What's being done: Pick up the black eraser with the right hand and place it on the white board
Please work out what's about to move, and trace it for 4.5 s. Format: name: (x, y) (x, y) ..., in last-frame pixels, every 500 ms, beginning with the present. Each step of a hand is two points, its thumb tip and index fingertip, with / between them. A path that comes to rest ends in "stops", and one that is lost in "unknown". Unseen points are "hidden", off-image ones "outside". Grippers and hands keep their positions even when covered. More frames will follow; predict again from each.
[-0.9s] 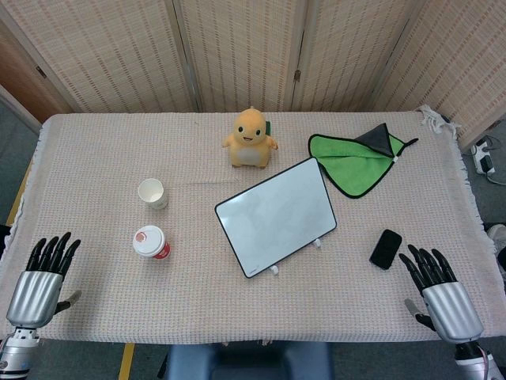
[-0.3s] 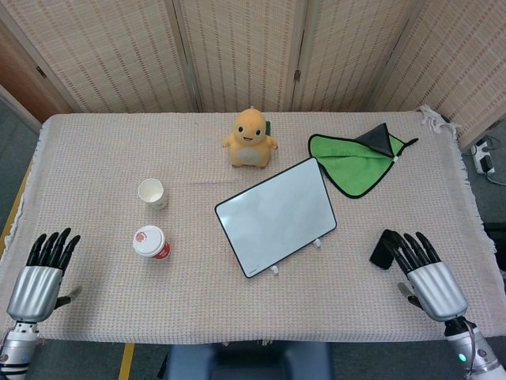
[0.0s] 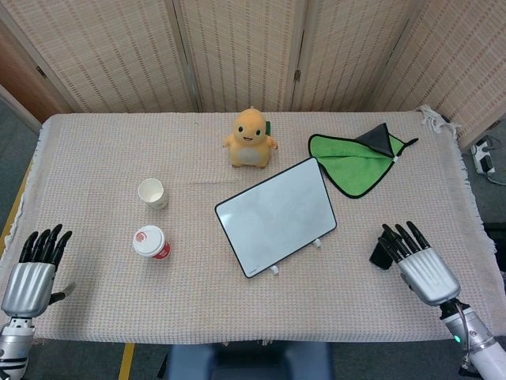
black eraser: (386, 249) (386, 249) (386, 249) (388, 252) (389, 251) (363, 237) (321, 219) (304, 211) (295, 207) (293, 206)
right robot hand: (402, 274)/(379, 238) (399, 260)/(393, 239) (391, 258)/(379, 240) (388, 260)/(378, 242) (387, 259)/(377, 241) (364, 245)/(356, 228) (324, 228)/(317, 212) (307, 221)/(298, 205) (299, 221)/(288, 196) (319, 244)/(307, 207)

